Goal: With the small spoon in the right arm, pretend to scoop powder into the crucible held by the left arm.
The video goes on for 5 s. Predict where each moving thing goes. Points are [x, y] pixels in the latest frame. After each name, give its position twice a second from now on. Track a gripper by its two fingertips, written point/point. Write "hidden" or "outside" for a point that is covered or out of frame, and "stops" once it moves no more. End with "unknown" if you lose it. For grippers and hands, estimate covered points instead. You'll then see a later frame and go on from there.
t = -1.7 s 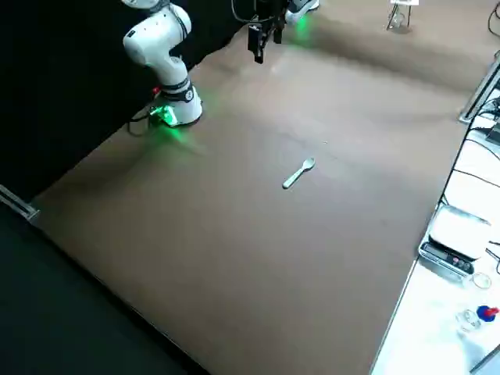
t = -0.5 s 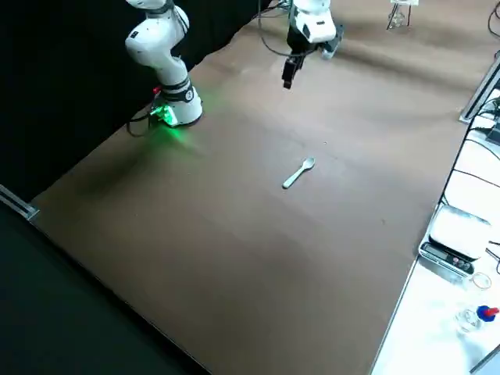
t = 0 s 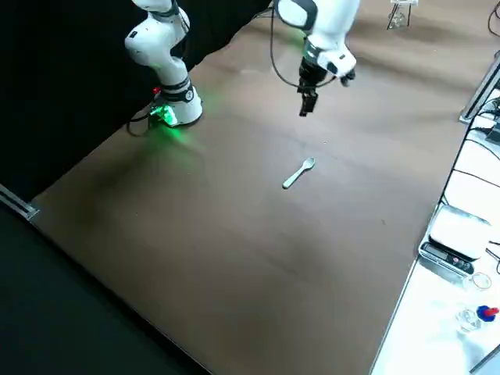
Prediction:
small white spoon: [299, 173] [299, 173] [299, 173] [299, 173] [299, 173] [299, 173] [299, 173] [299, 173] [301, 173] [306, 161] [315, 136]
left gripper: [302, 116]/[310, 110] [311, 151]/[300, 138] [315, 178]/[294, 162] [312, 192]/[291, 178] [300, 192]/[281, 180] [297, 192]/[279, 181] [297, 191]/[281, 181] [298, 190]/[282, 181] [295, 188]/[285, 183] [298, 174]/[291, 171] [306, 147]/[301, 143]

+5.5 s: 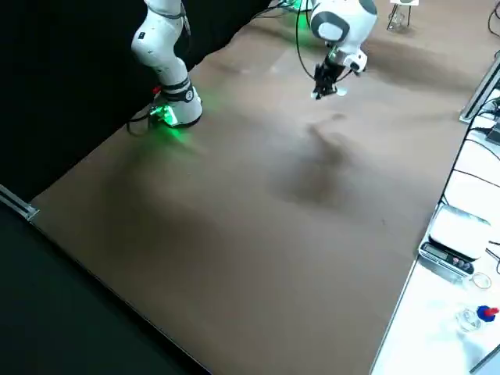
small white spoon: [329, 93] [331, 79] [333, 67] [338, 68] [339, 72] [347, 70] [354, 62] [352, 40] [351, 18] [348, 0] hidden
left gripper: [319, 98]/[316, 94] [320, 81]/[319, 77] [321, 67]/[323, 63] [327, 68]/[328, 63] [327, 72]/[329, 67] [334, 71]/[337, 66] [340, 64]/[342, 59] [338, 42]/[339, 37] [335, 21]/[336, 16] [330, 3]/[332, 0] outside

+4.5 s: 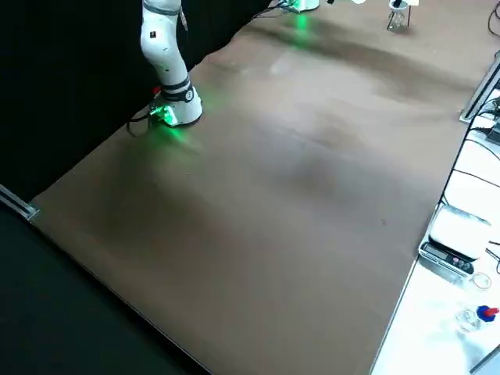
small white spoon: [348, 0] hidden hidden hidden hidden hidden hidden hidden hidden [355, 87] [338, 118]
left gripper: [330, 3]/[332, 0] outside outside outside outside outside outside outside outside [340, 92]/[339, 85] [325, 127]/[322, 121]

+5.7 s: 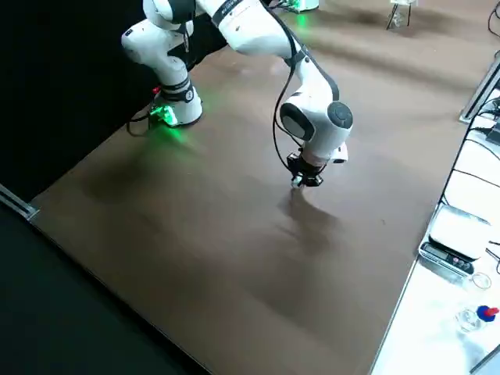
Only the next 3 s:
left gripper: [300, 185]/[295, 180] [299, 188]/[292, 182] [303, 181]/[293, 172] [314, 161]/[297, 145] [316, 126]/[306, 108] [314, 87]/[316, 69] [313, 47]/[326, 29]

